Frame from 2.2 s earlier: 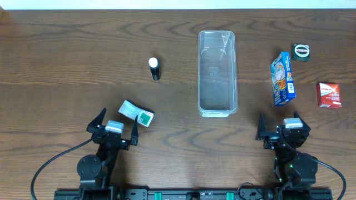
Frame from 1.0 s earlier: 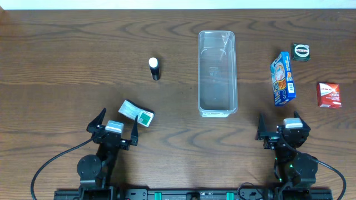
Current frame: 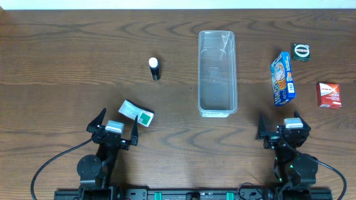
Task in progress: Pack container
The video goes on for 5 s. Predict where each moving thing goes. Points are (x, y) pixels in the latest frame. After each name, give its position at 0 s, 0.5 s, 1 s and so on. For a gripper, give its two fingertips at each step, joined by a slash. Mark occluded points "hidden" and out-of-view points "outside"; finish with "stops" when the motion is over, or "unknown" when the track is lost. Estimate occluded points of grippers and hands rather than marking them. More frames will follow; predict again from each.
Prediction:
blue KoolFever box: (283, 79) (283, 79) (283, 79) (283, 79) (283, 79) (283, 79) (283, 79) (282, 78) (282, 75) (281, 73) (283, 53)
robot's right gripper: (261, 113)/(293, 112) (244, 117)/(272, 105) (262, 102)/(297, 92) (288, 66)/(321, 64) (285, 64)/(316, 61) (281, 74)/(307, 72) (276, 79)/(296, 78) (277, 77)/(288, 77) (282, 73)/(287, 73) (284, 69)/(287, 69) (286, 49)/(289, 49)

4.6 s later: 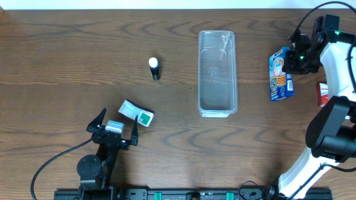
blue KoolFever box: (281, 74) (283, 47) (241, 45) (220, 50) (213, 53) (210, 54) (208, 55) (207, 56) (207, 57) stops
robot's right gripper: (283, 69)/(286, 70) (288, 43)/(291, 43) (242, 40)/(246, 39) (218, 46)/(223, 45) (212, 49)/(216, 49) (207, 50)/(211, 50) (206, 51)/(210, 51) (204, 52)/(210, 52) (204, 51)/(214, 51) (207, 50)/(218, 51) (206, 45)/(206, 45)

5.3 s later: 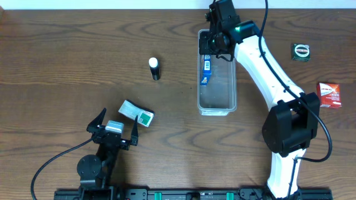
blue KoolFever box: (206, 59) (206, 59) (208, 60) (212, 63) (215, 66) stops
robot's right gripper: (204, 46)/(204, 46) (200, 51)/(200, 51) (201, 56)/(201, 56) (208, 58)/(209, 58) (209, 37)/(224, 35) (264, 41)/(296, 43) (295, 61)/(329, 64) (313, 78)/(347, 85) (315, 85)/(347, 89) (321, 90)/(353, 92) (327, 87)/outside

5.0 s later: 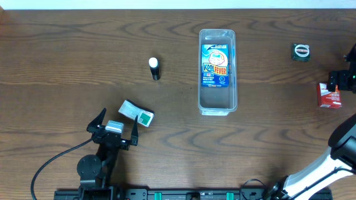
small red box: (329, 95) (329, 95) (329, 95) (328, 95) (328, 95) (327, 95) (302, 73) (267, 43) (244, 39) (224, 44) (220, 50)
robot's right gripper: (329, 87)/outside (321, 90)/(349, 92) (319, 92)/(346, 94) (315, 95)/(342, 98) (318, 96)/(337, 98) (319, 96)/(336, 98) (310, 75)/(324, 77) (261, 38)/(275, 36) (225, 43)/(237, 41) (214, 46)/(229, 45) (211, 51)/(226, 51)

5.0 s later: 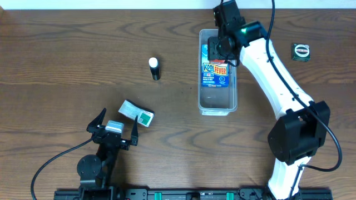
small red box: (220, 51) (217, 58) (214, 54) (213, 49) (213, 51) stops
robot's right gripper: (211, 53)/(226, 53) (209, 60)/(223, 60) (204, 52)/(219, 52) (204, 49)/(218, 49) (208, 47)/(223, 48) (207, 50)/(222, 50) (205, 50)/(220, 51) (204, 50)/(221, 51) (202, 48)/(222, 50) (267, 17)/(296, 20) (293, 40)/(318, 42)

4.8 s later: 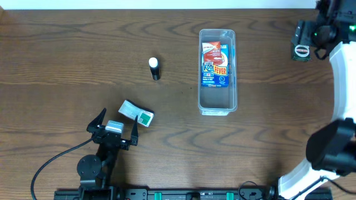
small dark green box: (301, 52) (301, 52) (301, 52) (301, 52) (301, 52) (301, 52) (301, 52) (300, 52) (300, 52) (310, 44) (281, 35)
robot's right gripper: (296, 35)/(323, 38) (298, 45)/(321, 47) (295, 47)/(317, 50) (292, 50)/(313, 53) (292, 50)/(312, 52) (292, 49)/(313, 52) (291, 50)/(312, 53) (292, 52)/(309, 54) (293, 52)/(307, 54) (304, 44)/(321, 48) (274, 32)/(292, 33)

